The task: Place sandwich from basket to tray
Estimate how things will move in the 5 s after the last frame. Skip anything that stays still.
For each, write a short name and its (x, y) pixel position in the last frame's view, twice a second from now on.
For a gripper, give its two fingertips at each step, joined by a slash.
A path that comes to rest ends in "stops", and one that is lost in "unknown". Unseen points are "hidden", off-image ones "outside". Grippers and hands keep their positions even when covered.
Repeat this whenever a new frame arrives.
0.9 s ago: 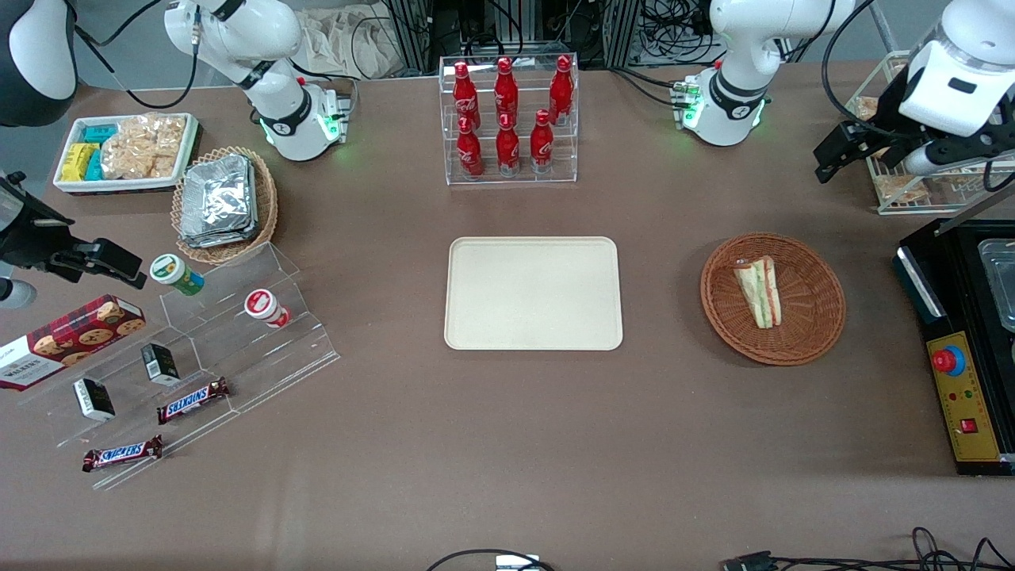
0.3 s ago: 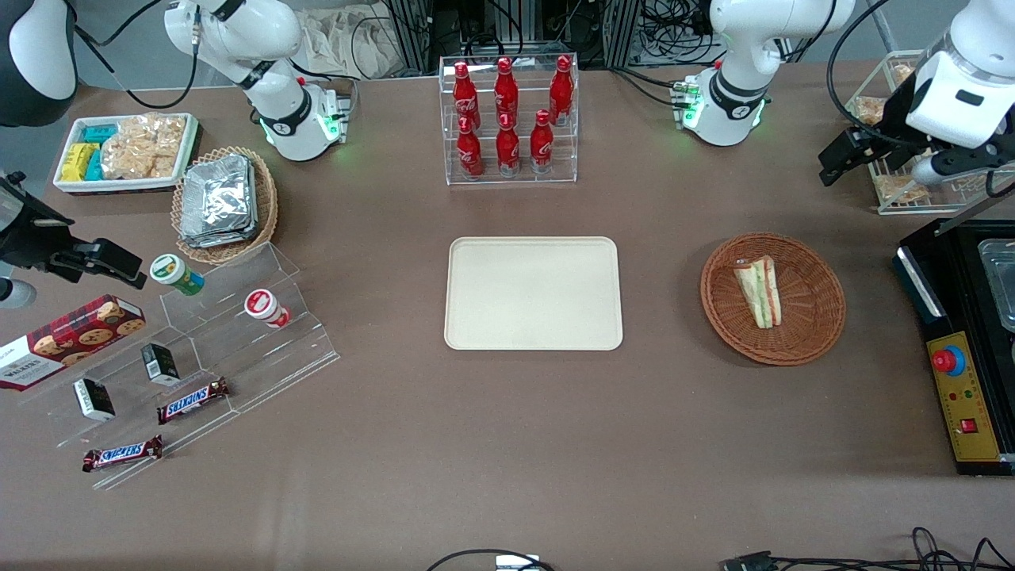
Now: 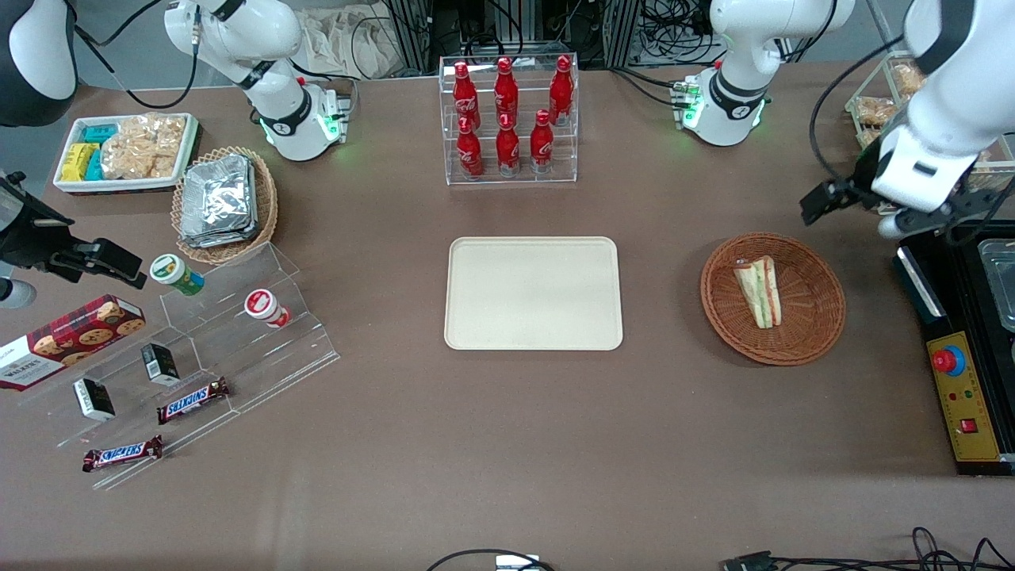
wrapped sandwich: (760, 292) (760, 292) (760, 292) (760, 292) (762, 291) (774, 274) (791, 231) (710, 208) (632, 235) (607, 283) (594, 298)
gripper: (807, 221)/(861, 205) (765, 277)/(807, 261) (744, 291)/(782, 277) (737, 286)/(775, 274) (747, 284)/(762, 280) (787, 263)/(796, 261) (833, 197)/(846, 195) (690, 174)/(701, 175) (628, 196)/(637, 196) (599, 260)/(607, 260) (590, 285)/(597, 285)

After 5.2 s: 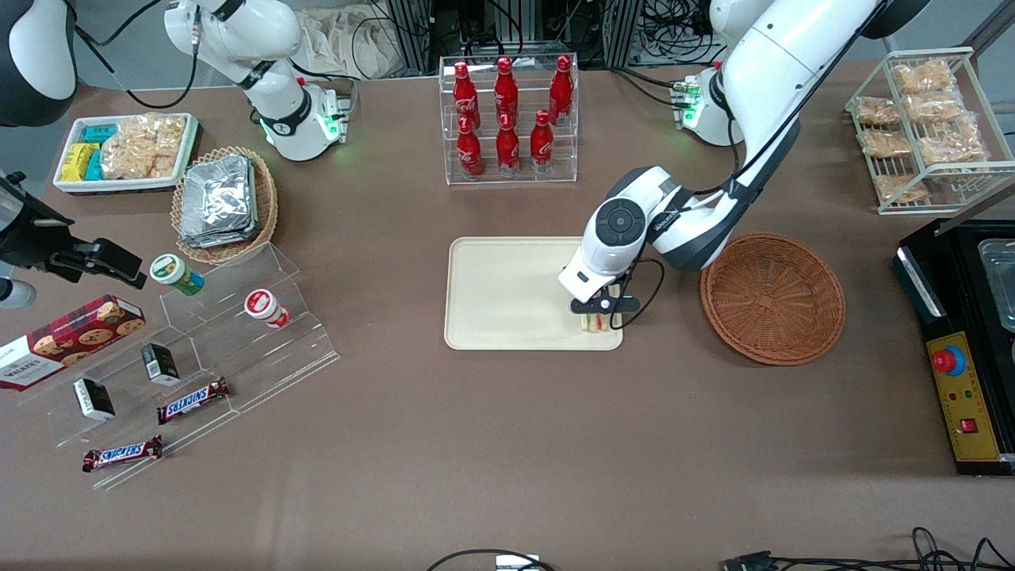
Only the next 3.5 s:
gripper: (588, 284)/(595, 284) (580, 284)/(605, 284) (575, 284)/(617, 282) (588, 272)/(636, 266) (668, 234)/(727, 227) (850, 240)/(913, 236) (854, 238)/(918, 228) (833, 240)/(895, 227)

